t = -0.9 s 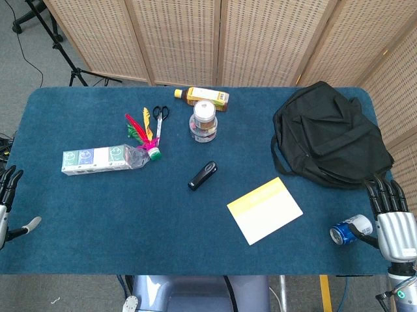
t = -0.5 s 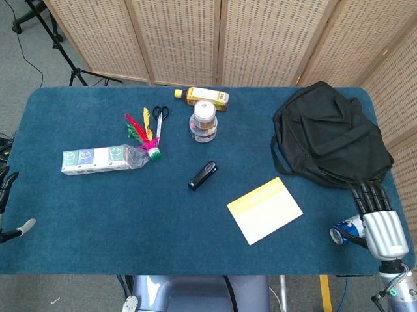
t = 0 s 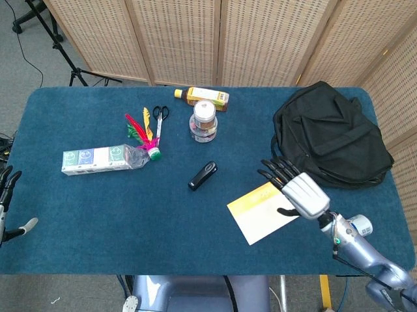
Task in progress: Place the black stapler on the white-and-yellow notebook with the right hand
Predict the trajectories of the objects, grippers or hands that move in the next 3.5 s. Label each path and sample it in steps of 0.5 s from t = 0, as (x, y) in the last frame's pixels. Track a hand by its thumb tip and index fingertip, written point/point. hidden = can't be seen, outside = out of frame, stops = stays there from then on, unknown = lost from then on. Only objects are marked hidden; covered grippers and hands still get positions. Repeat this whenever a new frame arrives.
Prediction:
black stapler: (203, 175) (203, 175) (203, 175) (201, 174) (227, 178) (260, 195) (258, 202) (261, 205)
left robot hand: (37, 219)/(21, 172) (37, 213)/(21, 166) (38, 213)/(22, 165) (39, 214)/(25, 165) (43, 216)/(31, 168) (47, 218)/(36, 170) stops
right robot hand: (278, 210)/(258, 171) (220, 193)/(193, 161) (211, 184)/(194, 166) (208, 179)/(195, 166) (236, 185)/(223, 171) (269, 201)/(257, 187) (265, 209)/(252, 192) (267, 214)/(246, 187)

